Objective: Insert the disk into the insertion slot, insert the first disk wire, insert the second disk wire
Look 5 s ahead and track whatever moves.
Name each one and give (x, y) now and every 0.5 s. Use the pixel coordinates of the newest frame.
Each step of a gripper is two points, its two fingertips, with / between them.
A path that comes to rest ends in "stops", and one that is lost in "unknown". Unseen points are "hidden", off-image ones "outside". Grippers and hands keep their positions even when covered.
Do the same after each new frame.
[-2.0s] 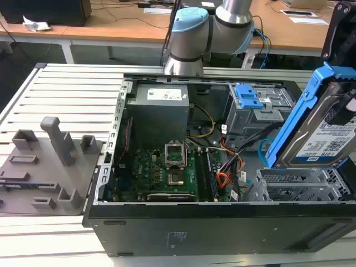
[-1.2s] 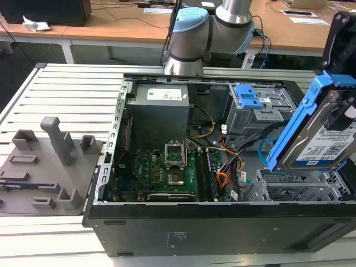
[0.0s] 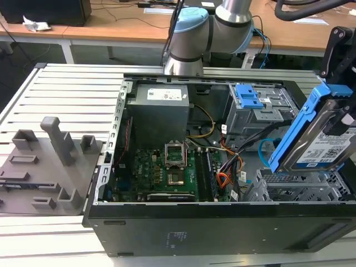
hard disk in blue caddy: (326, 133) (324, 137) (321, 141) (318, 144) (314, 148) (312, 152) (310, 155) (308, 158) (306, 161) (296, 173) (286, 185)
gripper: (321, 115)/(332, 129) (320, 118)/(330, 132) (315, 123)/(325, 137) (311, 127)/(320, 141) (308, 132)/(317, 146) (304, 138)/(312, 152) (301, 143)/(309, 156) (297, 148)/(305, 161) stops

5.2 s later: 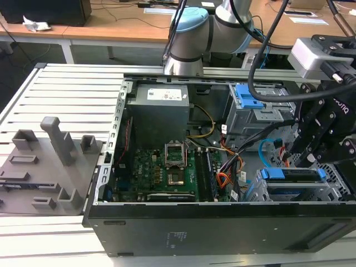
gripper: (296, 150)/(303, 163) (300, 156)/(300, 156) (304, 156)/(304, 157) (301, 160)/(302, 161) (301, 161)/(302, 161) (302, 161)/(302, 161) (304, 161)/(304, 161) (308, 160)/(309, 160) (311, 156)/(311, 157) (310, 155)/(312, 158) (305, 147)/(311, 156)

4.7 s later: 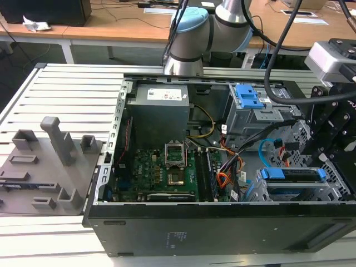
gripper: (308, 151)/(314, 161) (302, 141)/(307, 151) (293, 126)/(298, 134) (291, 126)/(296, 134) (290, 132)/(295, 139) (288, 137)/(293, 145) (289, 140)/(294, 148) (289, 141)/(294, 148) (290, 143)/(292, 146) (290, 143)/(292, 146) (295, 145)/(296, 148)

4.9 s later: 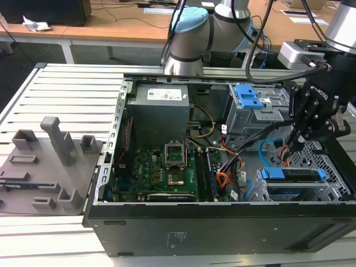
multicoloured disk power cable: (288, 154) (289, 157) (290, 159) (290, 160) (291, 161) (292, 162) stops
gripper: (294, 143)/(295, 146) (297, 150)/(299, 153) (299, 154)/(301, 156) (300, 154)/(301, 157) (300, 154)/(301, 157) (302, 159)/(304, 162) (303, 161)/(305, 164) (304, 163)/(306, 166) (304, 164)/(306, 167) stops

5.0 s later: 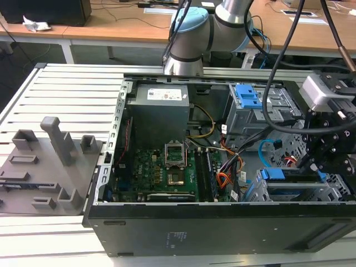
gripper: (305, 166)/(307, 169) (304, 164)/(307, 171) (308, 158)/(312, 165) (317, 150)/(318, 151) (308, 151)/(308, 151) (304, 151)/(304, 151) (304, 151)/(304, 151) (303, 151)/(304, 151) (301, 146)/(306, 156) stops

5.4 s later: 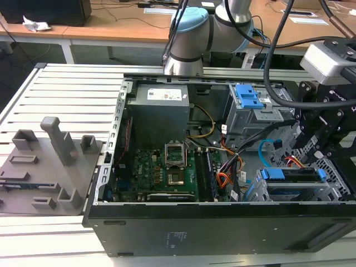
blue SATA data cable: (268, 150) (268, 150) (268, 150) (268, 150) (268, 150) (269, 150) (270, 150) (272, 150) (273, 151) (273, 152) (274, 154)
gripper: (299, 145)/(309, 158) (296, 141)/(305, 153) (292, 134)/(301, 146) (286, 132)/(295, 144) (276, 138)/(284, 149) (278, 142)/(282, 147) (279, 143)/(281, 146) (286, 143)/(288, 146) (287, 146)/(289, 148) (290, 150)/(292, 153) (290, 151)/(292, 154)

